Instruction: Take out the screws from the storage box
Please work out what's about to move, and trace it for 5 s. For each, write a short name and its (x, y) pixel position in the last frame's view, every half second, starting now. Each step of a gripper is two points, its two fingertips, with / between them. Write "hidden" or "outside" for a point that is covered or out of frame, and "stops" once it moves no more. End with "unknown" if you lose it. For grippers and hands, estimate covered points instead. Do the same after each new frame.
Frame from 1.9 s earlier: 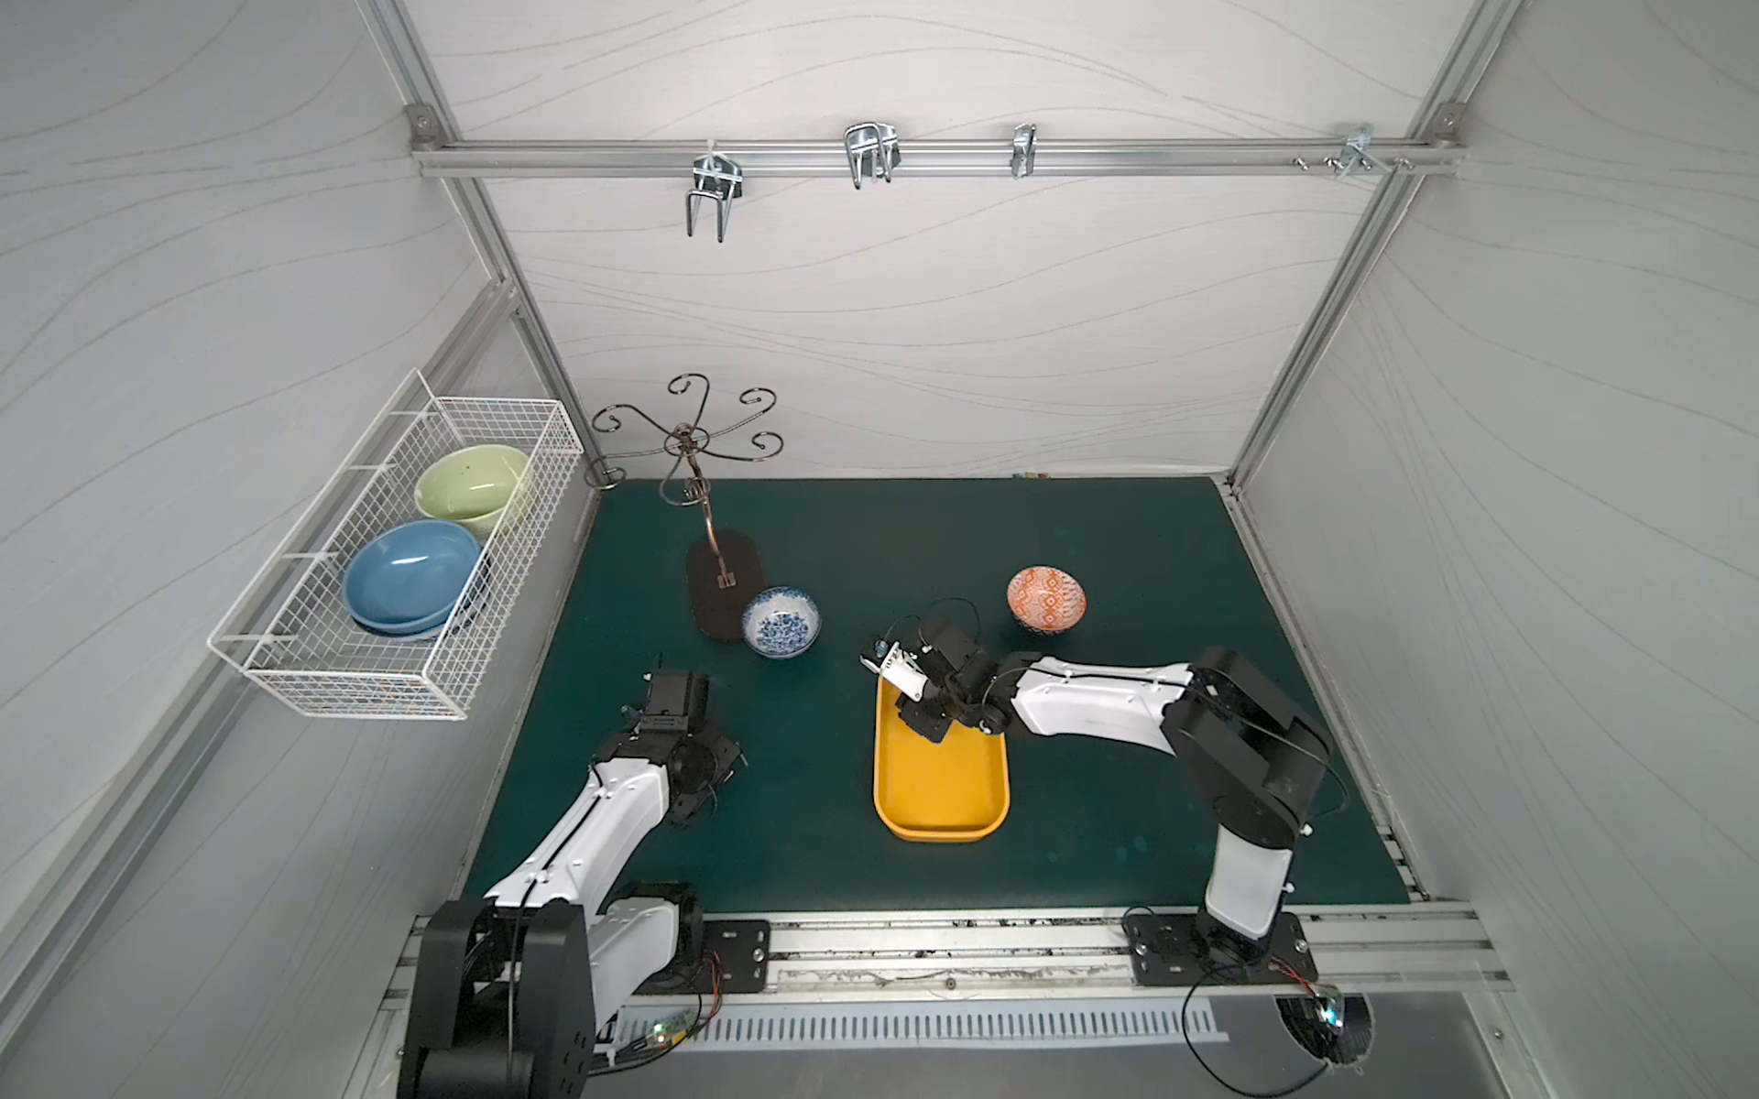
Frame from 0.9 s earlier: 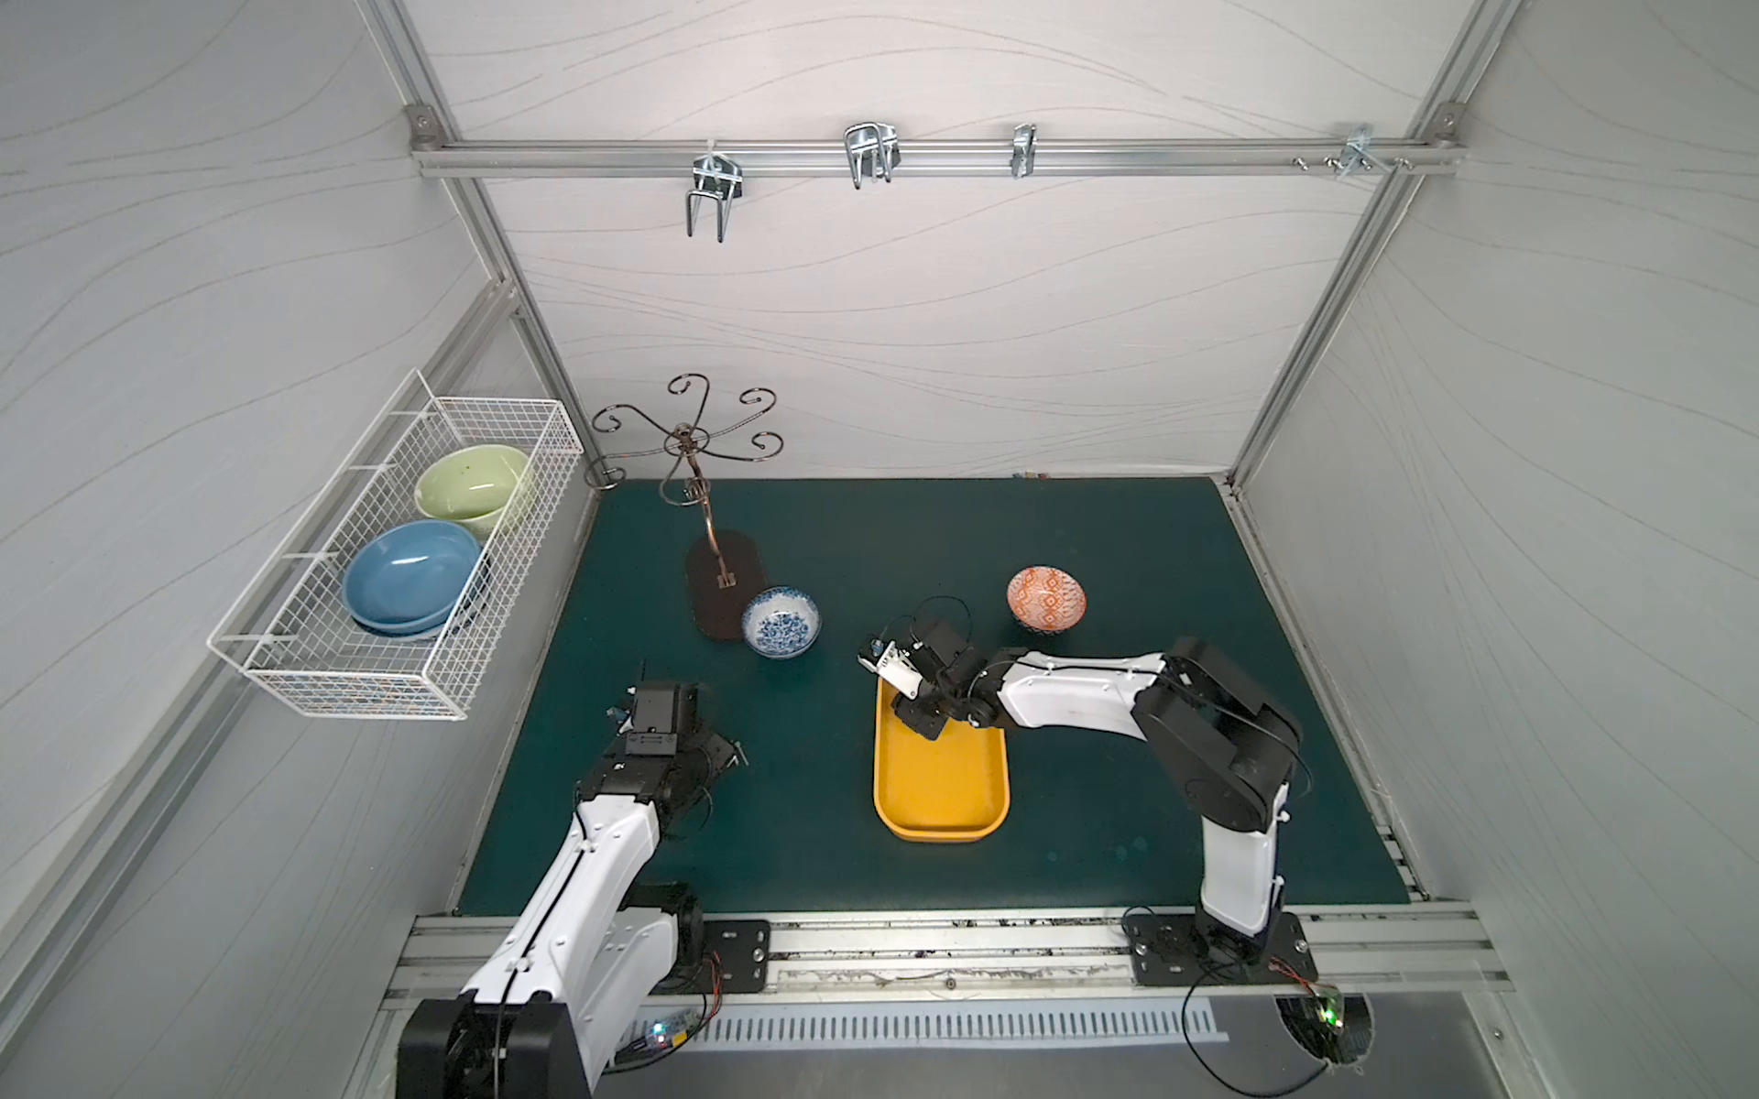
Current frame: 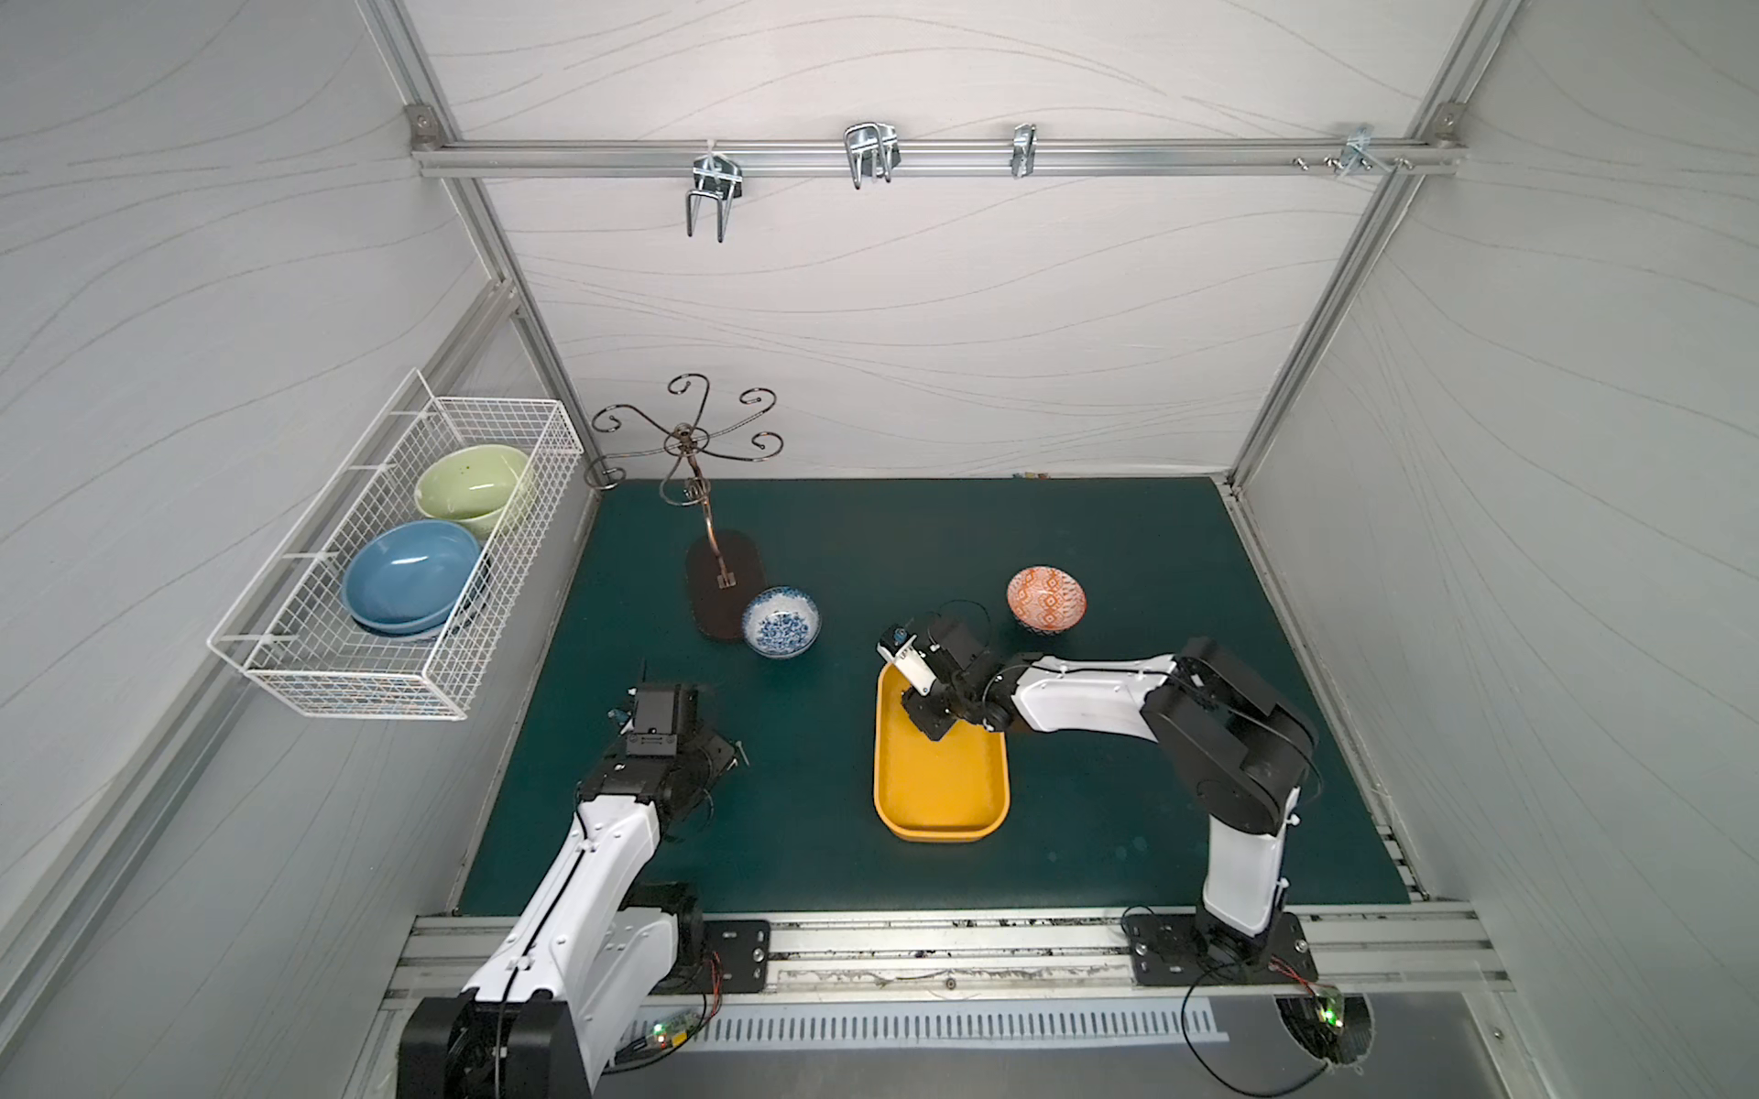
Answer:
robot's left gripper: (704, 767)/(718, 750) (703, 765)/(719, 746) (694, 771)/(730, 727) stops
robot's right gripper: (910, 709)/(922, 695) (915, 713)/(917, 711) (913, 715)/(913, 715) (924, 725)/(924, 725) (911, 733)/(924, 719) (900, 767)/(921, 738) (905, 735)/(905, 735) (926, 719)/(926, 719) (925, 708)/(932, 702) stops

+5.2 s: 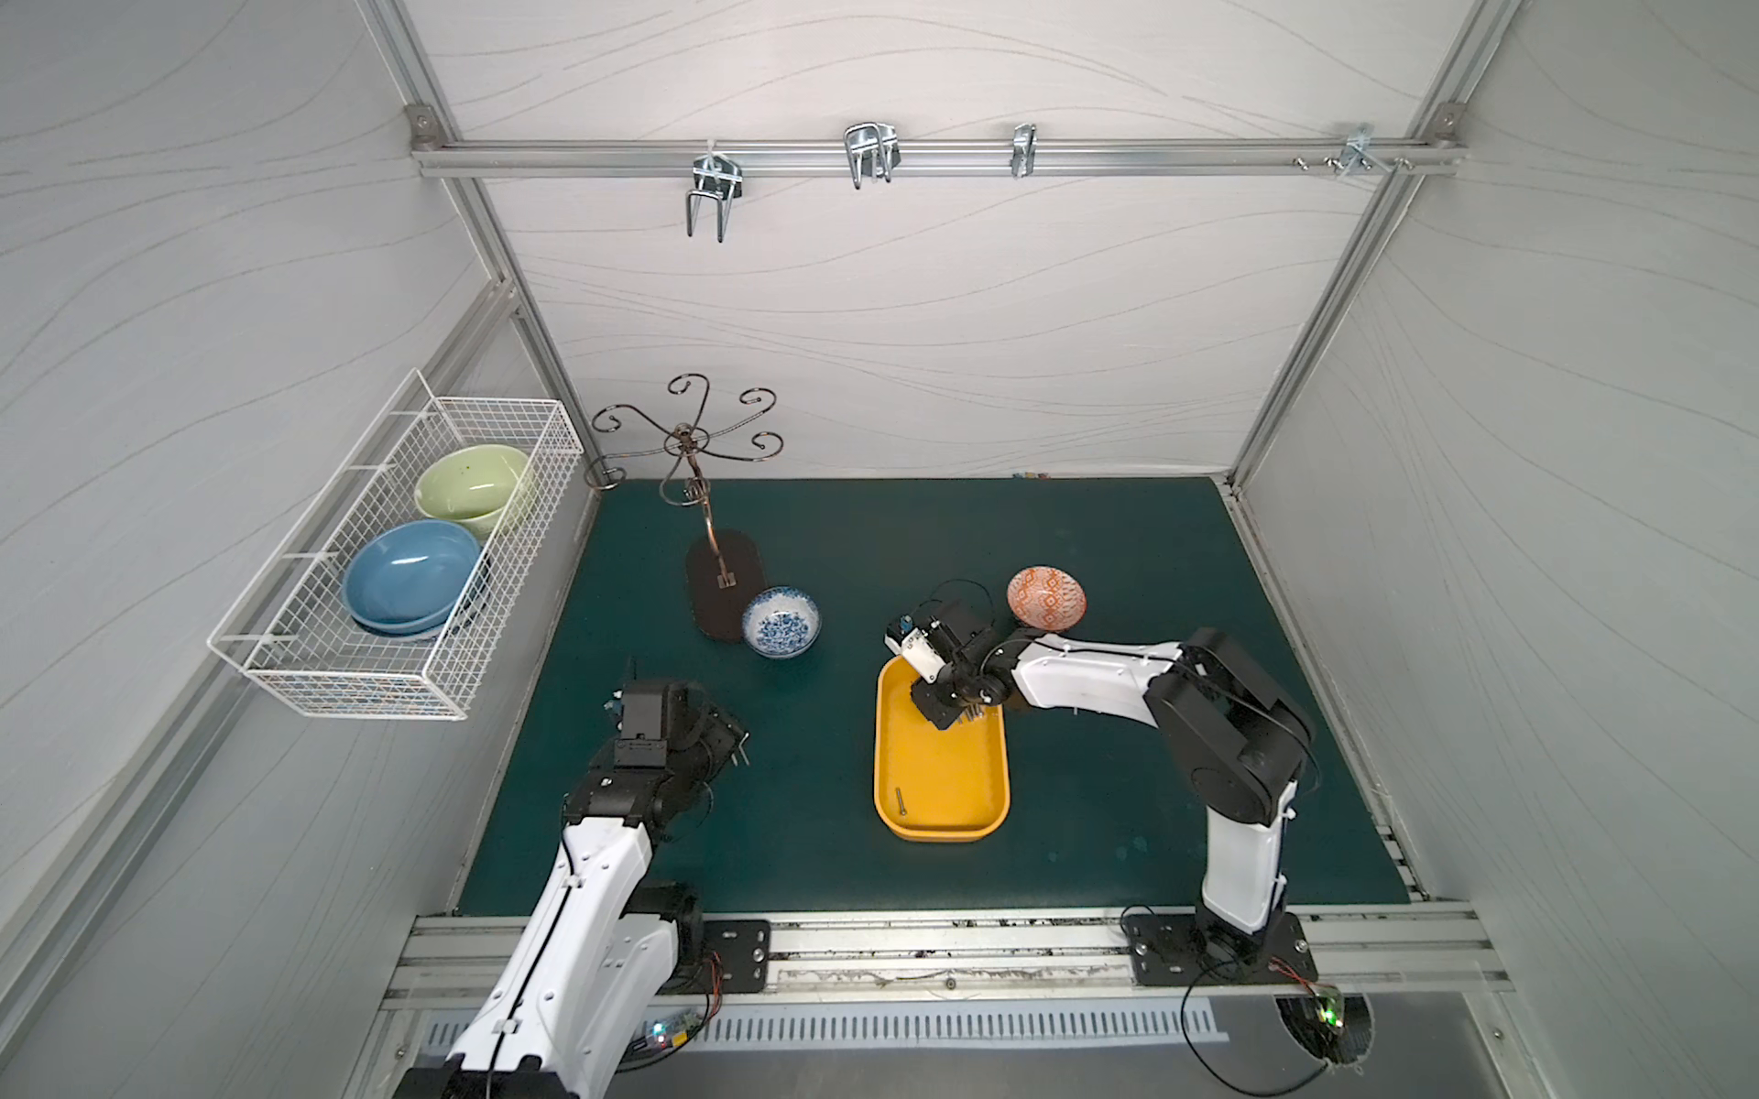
robot's left gripper: (704, 759)/(734, 719) (703, 758)/(733, 719) (702, 757)/(732, 717) (702, 757)/(732, 717) (702, 755)/(732, 715) (704, 754)/(734, 715) (705, 753)/(735, 714) (706, 754)/(735, 715) (709, 756)/(740, 715) (751, 712)/(792, 683) (803, 707)/(850, 692)
robot's right gripper: (917, 704)/(927, 693) (921, 700)/(921, 700) (922, 708)/(922, 708) (926, 696)/(926, 696) (931, 704)/(942, 694) (926, 707)/(940, 693) (929, 715)/(939, 704) (931, 712)/(931, 712) (932, 712)/(932, 712) (949, 682)/(949, 682) (1018, 666)/(1018, 666)

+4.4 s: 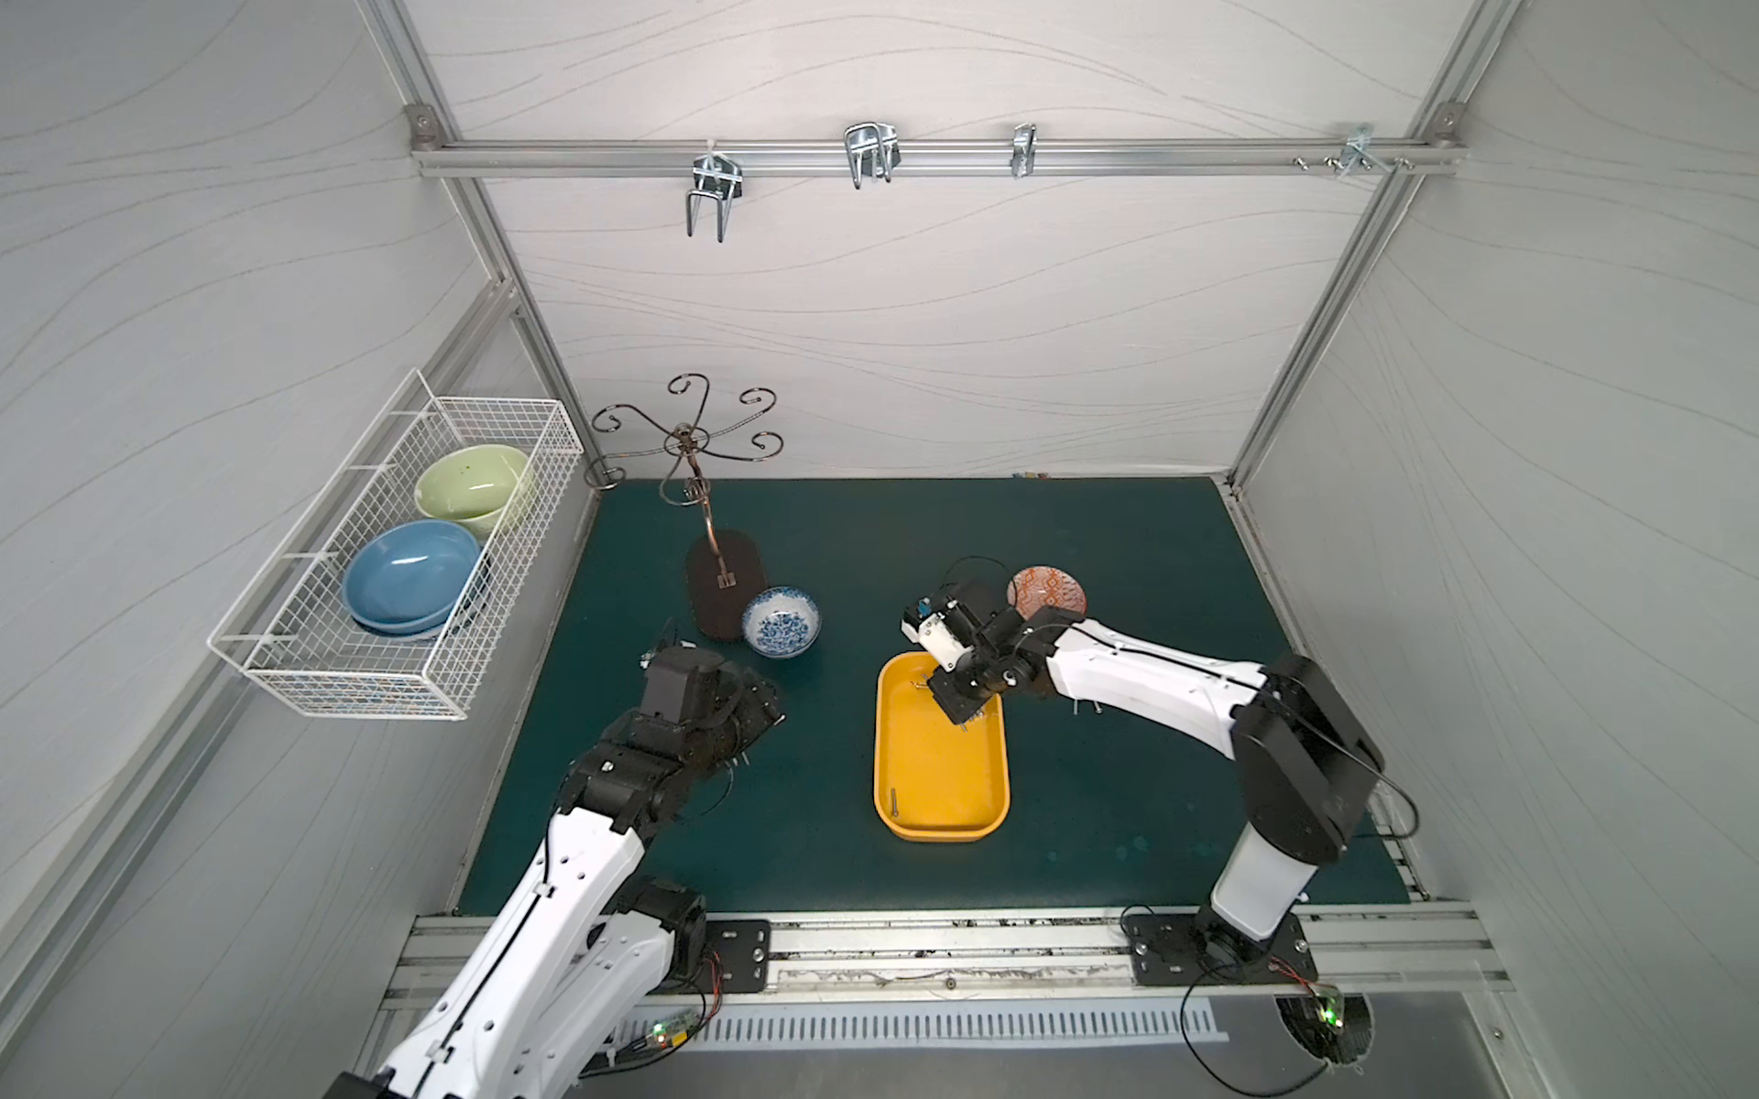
robot's left gripper: (737, 721)/(777, 688) (792, 715)/(838, 698) (852, 702)/(902, 694) (892, 702)/(940, 697) (907, 703)/(952, 698) (923, 703)/(964, 698) (921, 705)/(956, 699) (925, 702)/(951, 698) (927, 695)/(939, 694) (933, 693)/(934, 693) (923, 707)/(924, 707)
robot's right gripper: (940, 693)/(940, 693) (997, 670)/(997, 670) (1050, 672)/(1050, 672) (1055, 690)/(1055, 690) (1065, 696)/(1066, 696) (1057, 696)/(1074, 698) stops

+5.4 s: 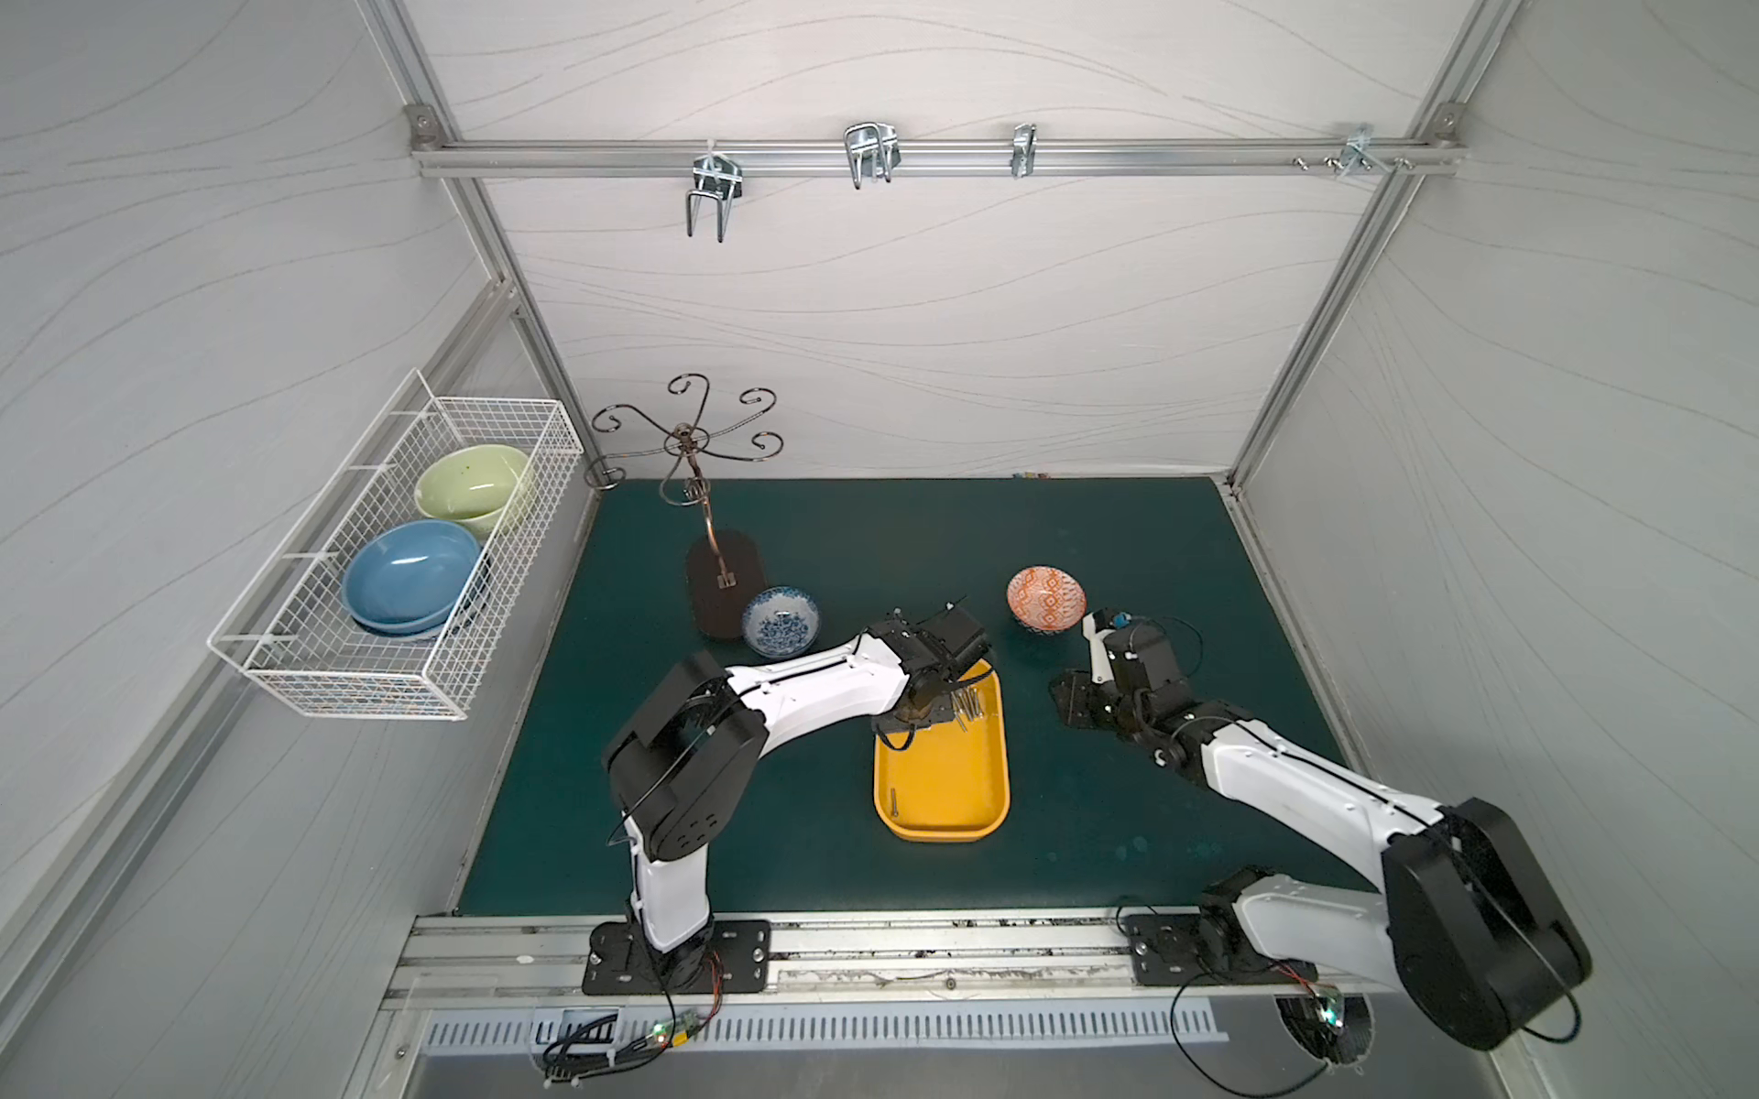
robot's left gripper: (911, 710)/(911, 710) (891, 695)/(891, 695) (812, 713)/(812, 713) (761, 743)/(761, 743) (755, 758)/(755, 758) (755, 760)/(755, 760) (746, 758)/(777, 741) stops
robot's right gripper: (1051, 687)/(1073, 689) (1031, 695)/(1055, 691) (1023, 686)/(1047, 678) (978, 701)/(1002, 685) (925, 734)/(939, 710) (915, 717)/(926, 696) (917, 706)/(928, 686) (917, 707)/(927, 689) (918, 700)/(929, 684) (926, 703)/(927, 701) (923, 708)/(923, 708)

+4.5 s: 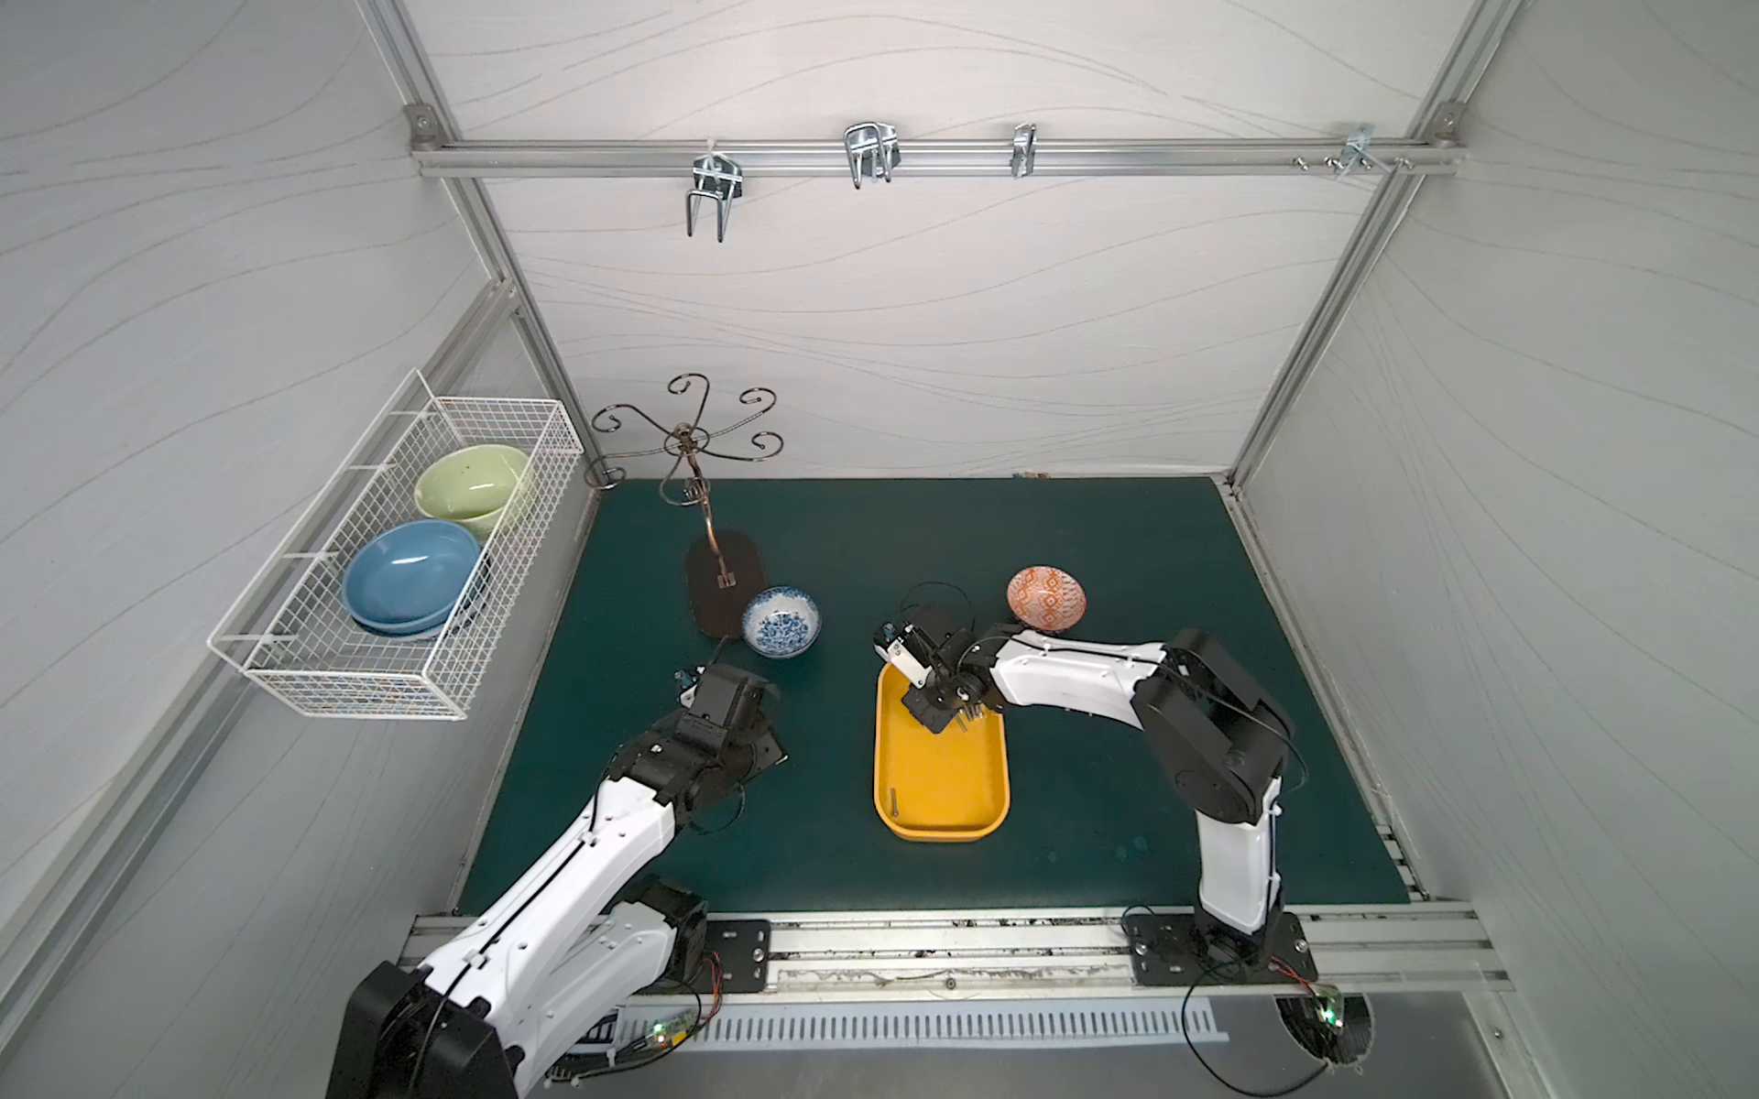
small metal screw: hidden hidden hidden (962, 717) hidden (1011, 709) (1011, 709) (1011, 709) hidden hidden hidden
robot's left gripper: (739, 755)/(772, 734) (737, 758)/(770, 736) (739, 755)/(771, 734) (764, 739)/(797, 723) (788, 727)/(826, 715) (821, 715)/(858, 708) (829, 717)/(866, 710) (831, 714)/(867, 708) (831, 714)/(866, 707) (831, 715)/(867, 709) (889, 707)/(927, 702)
robot's right gripper: (926, 703)/(927, 701) (923, 708)/(923, 708) (932, 706)/(932, 706) (957, 676)/(957, 676) (1015, 668)/(1015, 668) (1051, 690)/(1051, 690) (1028, 708)/(1055, 703) (1021, 712)/(1045, 709) (1021, 700)/(1021, 700) (1028, 692)/(1031, 692) (1038, 671)/(1049, 670)

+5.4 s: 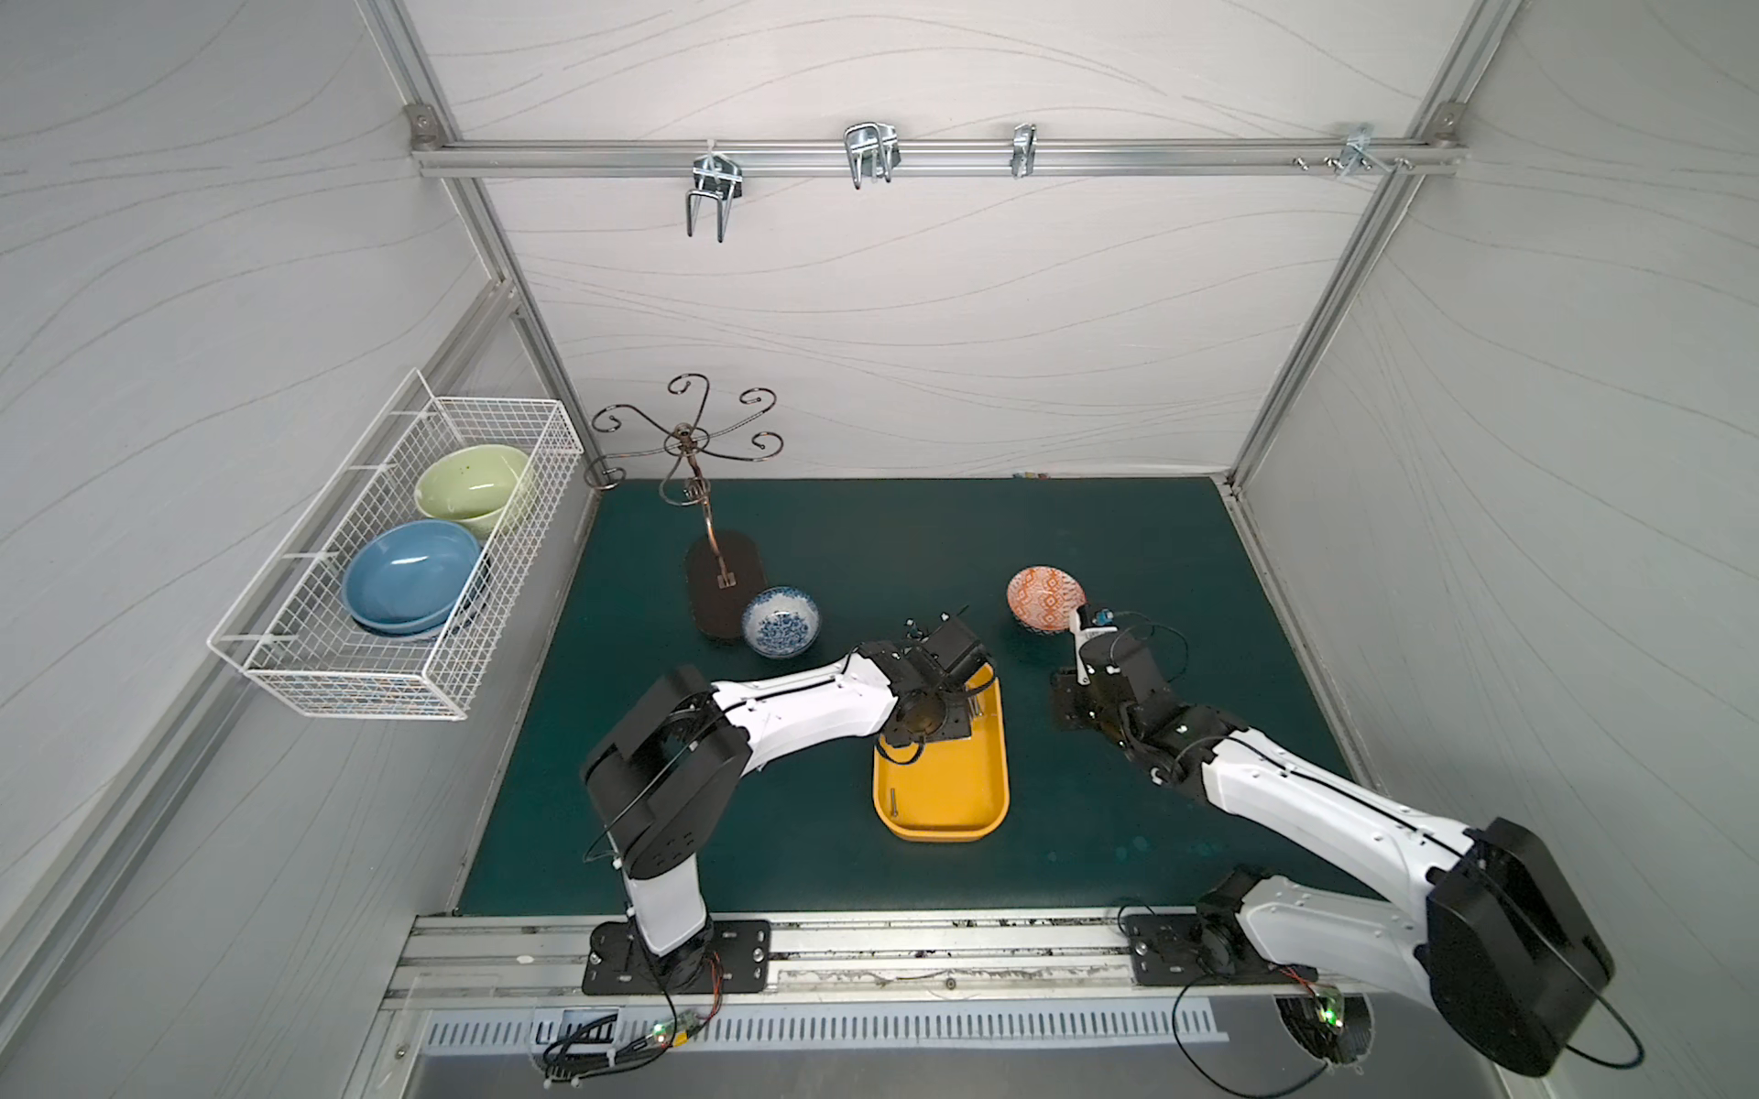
robot's left gripper: (922, 723)/(960, 719) (939, 721)/(976, 714) (925, 727)/(961, 722) (945, 725)/(946, 725) (949, 723)/(949, 723) (947, 701)/(947, 701) (903, 684)/(903, 684) (809, 705)/(809, 705) (785, 730)/(785, 730) (770, 734)/(770, 734) (758, 735)/(758, 735)
robot's right gripper: (1054, 677)/(1066, 676) (1056, 678)/(1068, 677) (1057, 685)/(1072, 684) (1055, 688)/(1070, 686) (1052, 686)/(1072, 683) (1054, 686)/(1075, 683) (1049, 690)/(1080, 684) (1046, 691)/(1082, 684) (1036, 701)/(1071, 691) (990, 712)/(1024, 694) (948, 713)/(974, 695)

